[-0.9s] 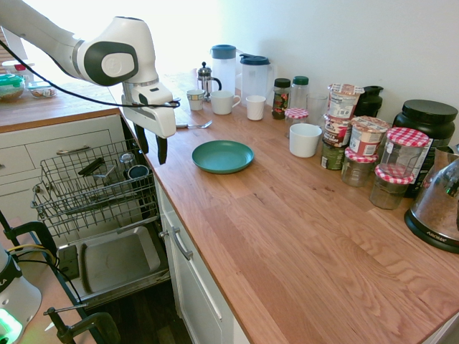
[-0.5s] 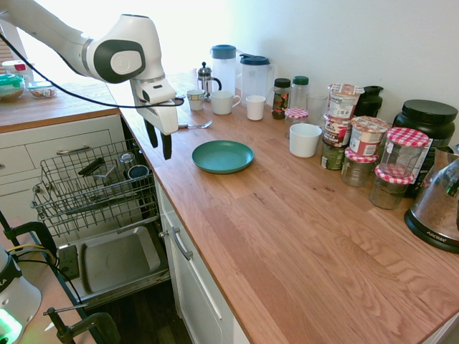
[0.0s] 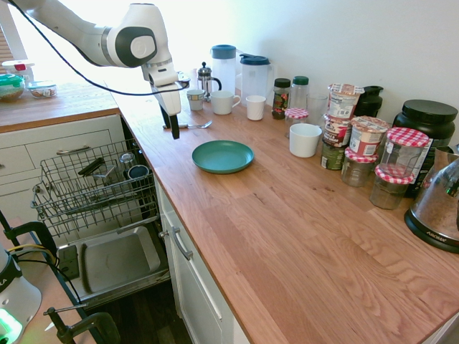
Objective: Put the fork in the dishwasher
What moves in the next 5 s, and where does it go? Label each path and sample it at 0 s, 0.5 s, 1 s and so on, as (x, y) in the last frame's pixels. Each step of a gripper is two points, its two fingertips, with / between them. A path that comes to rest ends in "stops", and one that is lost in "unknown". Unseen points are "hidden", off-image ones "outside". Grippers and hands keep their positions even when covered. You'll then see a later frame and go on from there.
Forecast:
silver fork: (187, 126) (187, 126) (187, 126) (187, 126) (187, 126) (187, 126) (187, 126) (188, 126) (189, 122) (151, 105) (107, 114)
gripper: (178, 134)/(171, 125) (184, 122)/(182, 113) (179, 120)/(178, 111) (186, 125)/(186, 116) (187, 129)/(188, 120) (187, 130)/(188, 122) (186, 128)/(186, 122) (188, 127)/(188, 124) (188, 120)/(188, 120) (152, 103)/(152, 102) (106, 111)/(106, 110)

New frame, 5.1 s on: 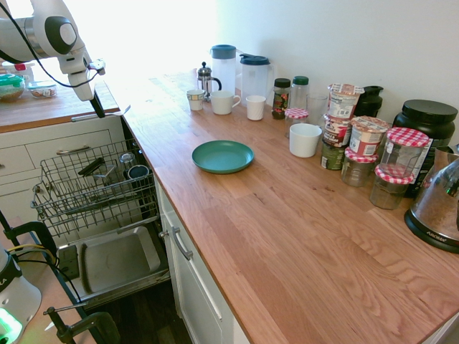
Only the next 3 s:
silver fork: (101, 115) (92, 123) (83, 150) (90, 177) (92, 183) (93, 192) (94, 201)
gripper: (103, 113)/(103, 113) (94, 122)/(94, 122) (84, 149)/(84, 149) (92, 177)/(92, 177) (93, 183)/(93, 182) (95, 197)/(95, 196) (95, 198)/(95, 197)

